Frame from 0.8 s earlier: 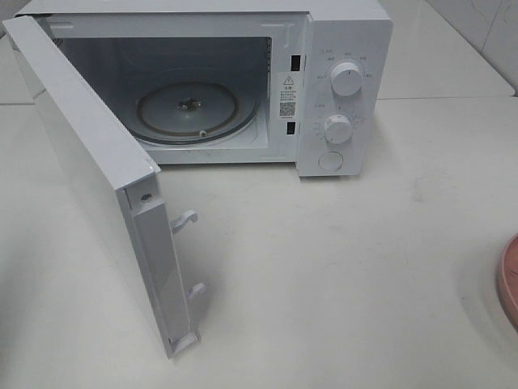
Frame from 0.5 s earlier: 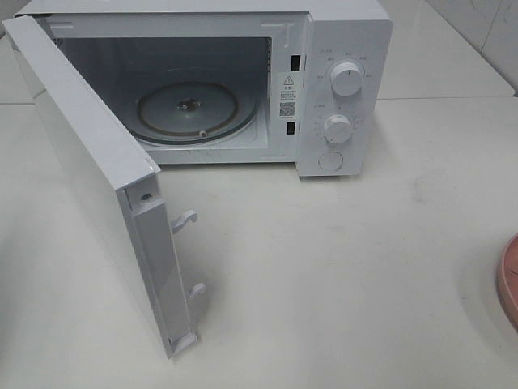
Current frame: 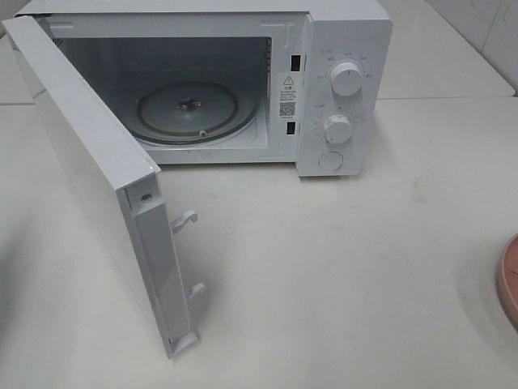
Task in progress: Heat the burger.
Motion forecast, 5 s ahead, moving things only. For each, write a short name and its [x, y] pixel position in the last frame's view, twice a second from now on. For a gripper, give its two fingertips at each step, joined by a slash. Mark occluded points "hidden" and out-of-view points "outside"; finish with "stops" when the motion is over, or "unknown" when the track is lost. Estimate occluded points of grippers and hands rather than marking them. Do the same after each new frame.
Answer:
white microwave door: [107, 180] [107, 180] [108, 179] [128, 162] [157, 129] [165, 104] [165, 100] stops
black robot gripper: outside outside [26, 128]/[38, 169] [76, 120]/[91, 154] [133, 109]/[158, 139] [194, 92]/[234, 116] [240, 91]/[285, 114] [253, 86]/[296, 108] [233, 144]/[286, 165] [212, 202]/[276, 223] [192, 260]/[266, 280]

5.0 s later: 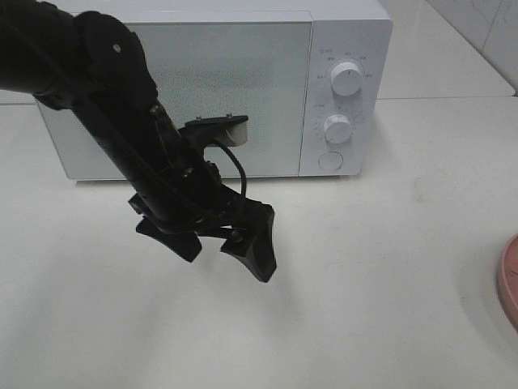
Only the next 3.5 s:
black robot gripper: [192, 260]/[266, 280] [68, 232]/[153, 246] outside outside outside outside outside outside

